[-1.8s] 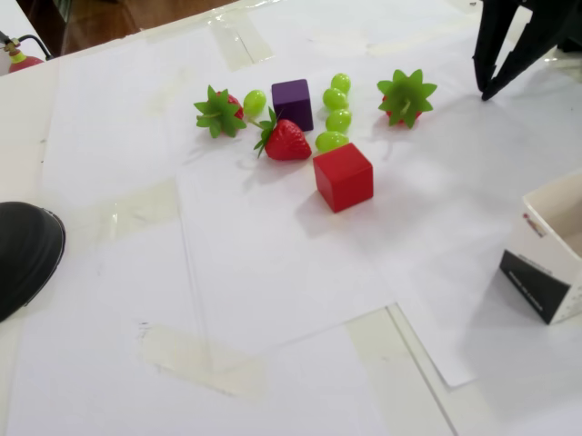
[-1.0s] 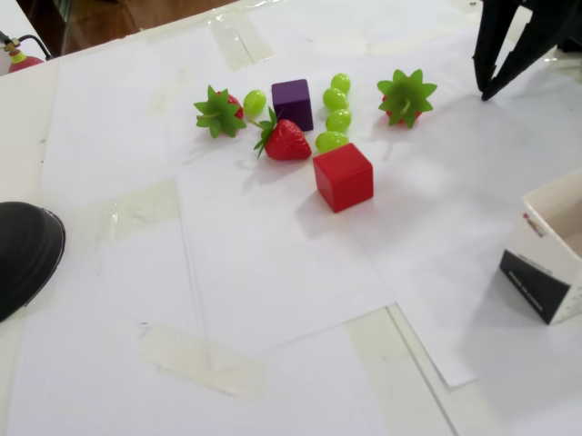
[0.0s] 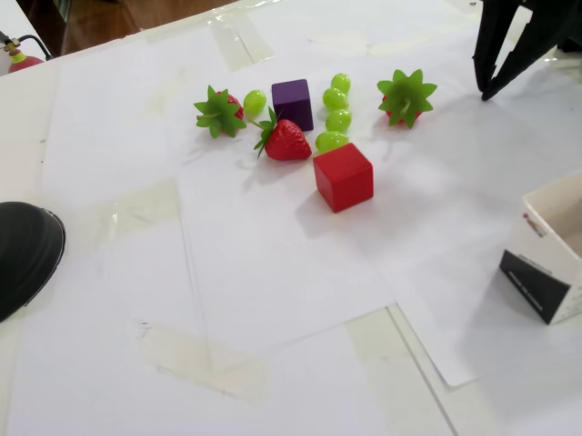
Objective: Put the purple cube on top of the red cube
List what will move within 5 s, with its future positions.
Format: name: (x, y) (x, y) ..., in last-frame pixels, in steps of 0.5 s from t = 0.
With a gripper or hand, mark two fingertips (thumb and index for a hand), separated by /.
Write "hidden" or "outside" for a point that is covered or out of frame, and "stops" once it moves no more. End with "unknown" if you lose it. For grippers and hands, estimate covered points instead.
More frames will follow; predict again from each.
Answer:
black robot gripper: (481, 92)/(485, 99) (481, 92)/(485, 99) (481, 92)/(484, 99) outside outside outside (293, 48)/(299, 58) (280, 49)/(299, 76) (280, 64)/(304, 104) (279, 82)/(300, 122) (281, 92)/(301, 132)

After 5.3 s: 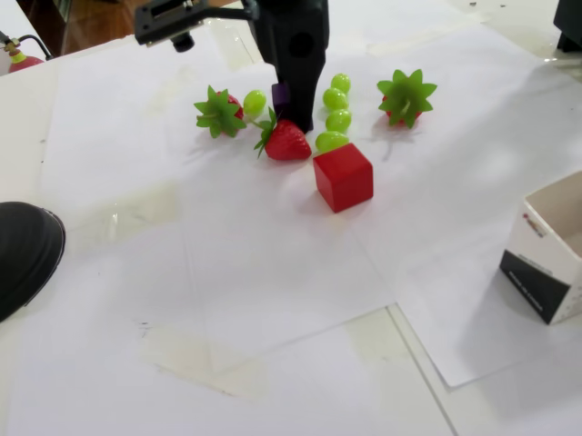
purple cube: (292, 105) (293, 105) (283, 58) (282, 37) (302, 68) (326, 110) (339, 137) (336, 141) (333, 145) stops
black robot gripper: (284, 96)/(301, 135) (290, 100)/(300, 134) (280, 58)/(293, 86) (280, 35)/(298, 70) (294, 58)/(319, 101) (312, 93)/(343, 141) (318, 112)/(357, 167) (305, 110)/(355, 172) (293, 107)/(353, 178) (297, 115)/(364, 190) (291, 99)/(358, 173)

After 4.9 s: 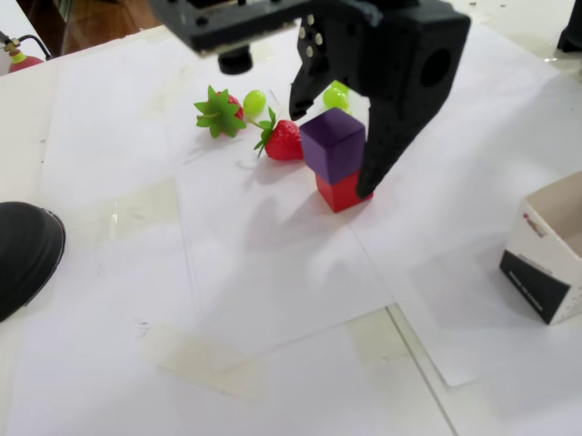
purple cube: (333, 145) (333, 145) (333, 145) (333, 145) (333, 145) (304, 64) (366, 96) (373, 1) (317, 8) (303, 27) (299, 50)
red cube: (344, 177) (344, 177) (344, 177) (344, 177) (344, 177) (310, 107) (366, 132) (393, 154) stops
black robot gripper: (295, 119)/(361, 197) (276, 21)/(346, 78) outside outside outside (419, 57)/(422, 64) outside (418, 75)/(419, 83) (418, 77)/(420, 84) (418, 59)/(420, 66) (417, 36)/(419, 44)
human hand: outside outside outside outside (394, 184)/(275, 165) (348, 122)/(268, 113) (397, 149)/(337, 149) (416, 35)/(310, 34) (344, 25)/(285, 11) outside outside

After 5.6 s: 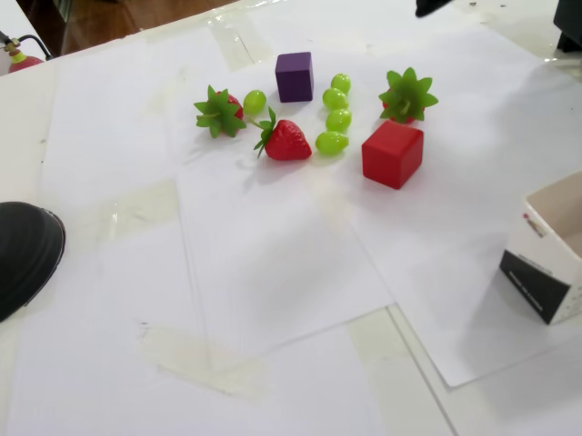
purple cube: (295, 77) (295, 77) (295, 77) (295, 77) (295, 77) (295, 77) (295, 77) (295, 77) (295, 79) (283, 43) (314, 33)
black robot gripper: (416, 9)/(418, 16) outside outside (298, 22)/(306, 33) (289, 37)/(298, 59) (291, 49)/(295, 79) (286, 64)/(286, 100) (293, 70)/(293, 104) (295, 74)/(295, 105) (280, 41)/(286, 69) (305, 29)/(329, 64)

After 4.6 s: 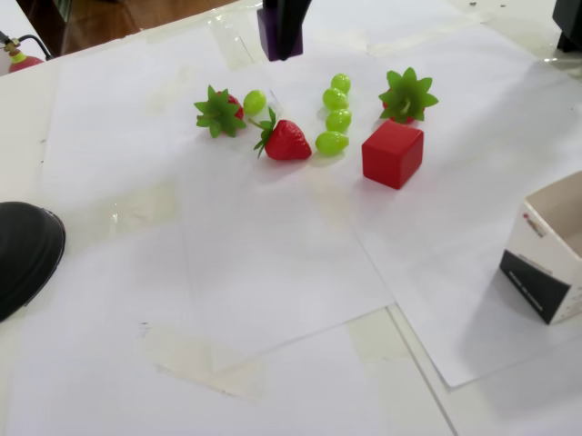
purple cube: (280, 34) (322, 33) (351, 49) (372, 76) (392, 104) (395, 117) stops
black robot gripper: (276, 32)/(284, 60) (312, 29)/(340, 64) (335, 43)/(374, 82) (350, 70)/(392, 108) (365, 96)/(410, 134) (366, 109)/(410, 148) (366, 110)/(412, 152) (356, 108)/(417, 160) (337, 105)/(418, 172) (346, 76)/(433, 146) (397, 1)/(445, 25)

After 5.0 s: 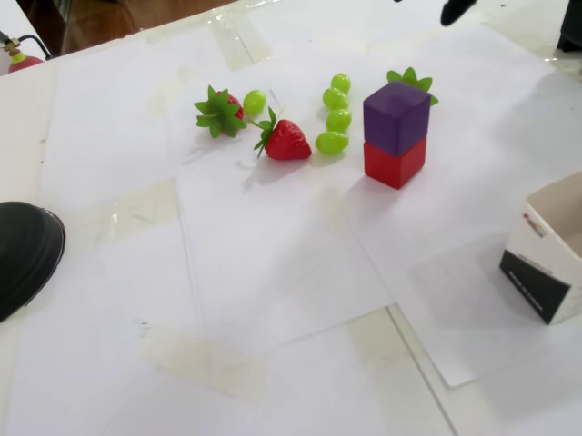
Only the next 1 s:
black robot gripper: (397, 1)/(445, 25) (420, 21)/(423, 28) (435, 82)/(437, 89)

